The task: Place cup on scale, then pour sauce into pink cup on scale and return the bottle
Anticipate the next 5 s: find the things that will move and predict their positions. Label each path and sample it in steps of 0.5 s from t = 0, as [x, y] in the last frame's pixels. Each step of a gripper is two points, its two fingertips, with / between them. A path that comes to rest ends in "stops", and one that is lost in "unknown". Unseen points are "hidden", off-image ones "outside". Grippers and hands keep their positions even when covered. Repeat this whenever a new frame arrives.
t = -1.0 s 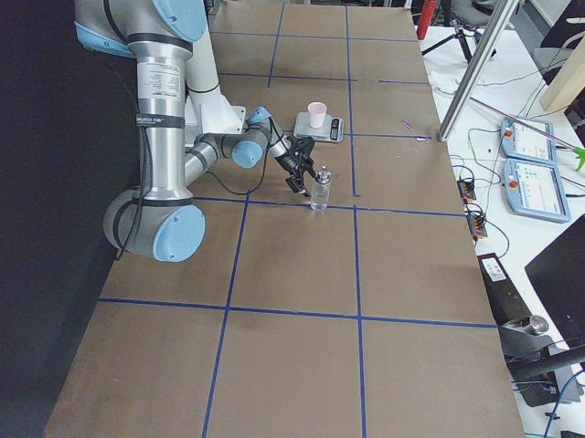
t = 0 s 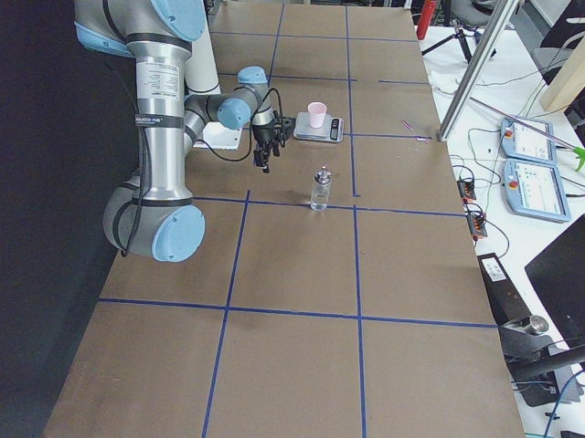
robot's right gripper: [277, 157]/[267, 172] [285, 136]/[276, 152] [308, 149]/[305, 167] [327, 184]/[332, 208] [324, 225]/[333, 255] [316, 265]/[323, 297] [313, 277]/[318, 310] [323, 289]/[327, 321] [329, 284]/[332, 317] stops

